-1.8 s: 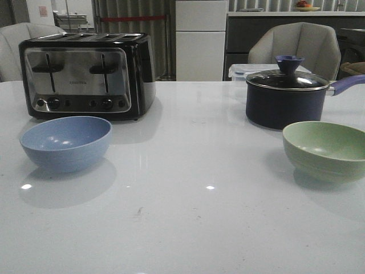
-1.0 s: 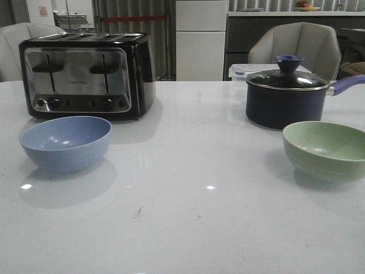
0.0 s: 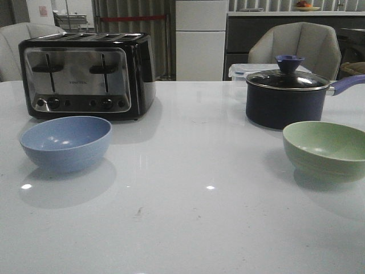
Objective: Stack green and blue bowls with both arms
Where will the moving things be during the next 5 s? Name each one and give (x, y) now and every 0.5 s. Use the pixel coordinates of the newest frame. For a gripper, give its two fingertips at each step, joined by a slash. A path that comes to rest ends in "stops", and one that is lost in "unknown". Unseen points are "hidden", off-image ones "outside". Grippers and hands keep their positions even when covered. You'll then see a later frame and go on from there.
green bowl: (328, 152) (328, 152) (328, 152) (328, 152) (328, 152) (318, 138) (261, 125) (202, 150) (182, 178) stops
robot's right gripper: outside outside outside outside (363, 153)/outside outside (290, 105)/(301, 105) (214, 158)/(224, 156) (203, 149)/(223, 145) (231, 67)/(254, 63) (319, 112)/(342, 101)

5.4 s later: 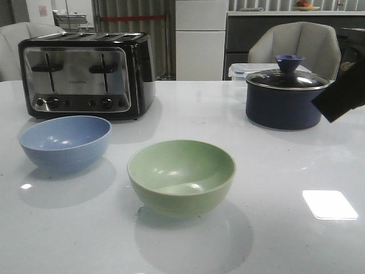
blue bowl: (66, 144) (66, 144) (66, 144) (66, 144) (69, 135) (99, 96) (159, 108) (180, 143) (180, 151) (180, 160) (180, 162)
robot's left gripper: outside outside/(24, 115) (20, 133)/(49, 135) (26, 147)/(45, 148) (33, 145)/(40, 145) (69, 85)/(76, 85) (140, 99)/(146, 99) (152, 136)/(158, 137) (145, 126)/(165, 129) (83, 39)/(105, 38) outside

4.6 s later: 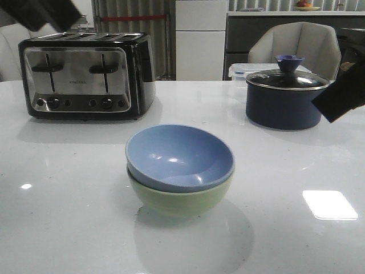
robot's left gripper: (49, 34)/(70, 35) outside outside outside outside outside outside outside outside stops
robot's right gripper: (320, 113)/(343, 102) (320, 112)/(343, 102) outside outside outside outside outside outside outside outside outside

